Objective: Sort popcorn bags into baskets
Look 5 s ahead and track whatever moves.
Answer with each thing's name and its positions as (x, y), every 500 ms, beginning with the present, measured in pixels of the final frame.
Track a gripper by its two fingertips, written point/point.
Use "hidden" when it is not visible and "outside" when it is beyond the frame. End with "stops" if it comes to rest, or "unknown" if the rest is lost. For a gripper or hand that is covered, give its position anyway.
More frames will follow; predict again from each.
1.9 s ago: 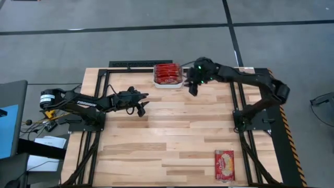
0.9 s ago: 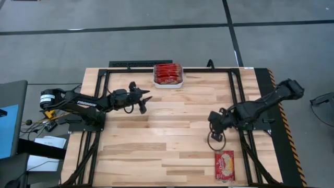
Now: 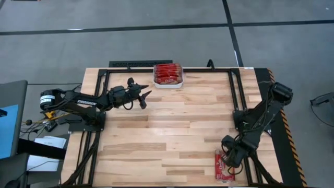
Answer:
red popcorn bag: (225, 166) (219, 163) (197, 146) (177, 127) (173, 122) (173, 122) (170, 123) (166, 126) (165, 127) (166, 127) (172, 113)
robot's left gripper: (149, 86)/(152, 90) (149, 87)/(151, 91) (149, 88)/(151, 93) (151, 94)/(153, 99) (151, 95)/(153, 100) (151, 95)/(152, 100) (151, 97)/(152, 102) (152, 100)/(154, 104) (152, 101)/(154, 106) (151, 99)/(153, 104) (154, 101)/(155, 106)
robot's right gripper: (232, 157)/(235, 154) (227, 160)/(231, 154) (197, 134)/(198, 133) (175, 117)/(175, 116) (168, 108)/(170, 103) (183, 117)/(185, 112) (184, 130)/(185, 127) (172, 115)/(172, 113) (173, 120)/(176, 113) (175, 122)/(175, 119) (180, 102)/(180, 102)

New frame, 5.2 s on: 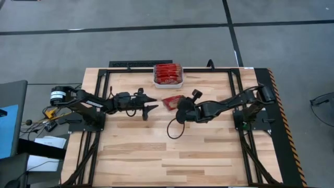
red popcorn bag: (174, 103) (175, 101) (169, 101) (165, 101) (164, 101) (164, 101) (165, 102) (165, 103) (165, 104) (164, 102) (165, 92)
robot's left gripper: (157, 100)/(158, 105) (158, 96)/(160, 101) (159, 96)/(161, 104) (158, 101)/(158, 101) (156, 101)/(156, 101) (156, 102)/(156, 102) (156, 103)/(156, 104) (156, 103)/(156, 104) (155, 102)/(155, 102) (153, 102)/(153, 102) (153, 89)/(154, 91)
robot's right gripper: (182, 96)/(182, 96) (182, 93)/(182, 92) (176, 91)/(176, 91) (172, 101)/(174, 98) (179, 106)/(182, 99) (176, 103)/(178, 98) (184, 107)/(184, 107) (187, 103)/(188, 96) (172, 103)/(173, 93) (164, 103)/(165, 96) (166, 91)/(166, 91)

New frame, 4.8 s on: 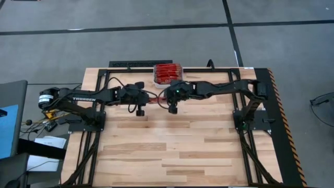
red popcorn bag: (163, 101) (168, 81) (168, 80) (169, 78) (169, 79) (169, 79) (168, 80) stops
robot's left gripper: (152, 99)/(152, 100) (152, 84)/(153, 89) (148, 88)/(150, 93) (148, 88)/(150, 93) (148, 89)/(150, 93) (149, 89)/(150, 94) (150, 90)/(151, 95) (149, 90)/(151, 95) (149, 91)/(150, 96) (148, 91)/(150, 95) (148, 99)/(149, 101)
robot's right gripper: (163, 100)/(163, 99) (169, 82)/(170, 81) (171, 81)/(171, 80) (172, 76)/(172, 75) (173, 74)/(173, 74) (173, 80)/(173, 80) (171, 82)/(171, 81) (170, 83)/(170, 82) (168, 81)/(170, 75) (173, 75)/(176, 70) (179, 99)/(179, 98)

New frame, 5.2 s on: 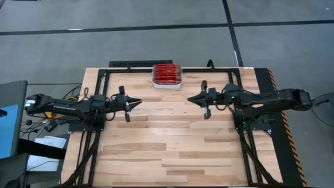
robot's left gripper: (142, 100)/(142, 101) (132, 99)/(133, 100) (133, 100)/(133, 101) (130, 99)/(130, 100) (129, 100)/(130, 101) (128, 99)/(128, 100) (129, 101)/(129, 101) (131, 104)/(131, 104) (131, 105)/(131, 105) (133, 107)/(133, 107) (133, 108)/(133, 108)
robot's right gripper: (188, 100)/(188, 99) (202, 100)/(202, 99) (209, 100)/(209, 100) (213, 102)/(213, 101) (212, 105)/(212, 104) (210, 109)/(210, 109) (211, 109)/(211, 109) (210, 111)/(209, 110) stops

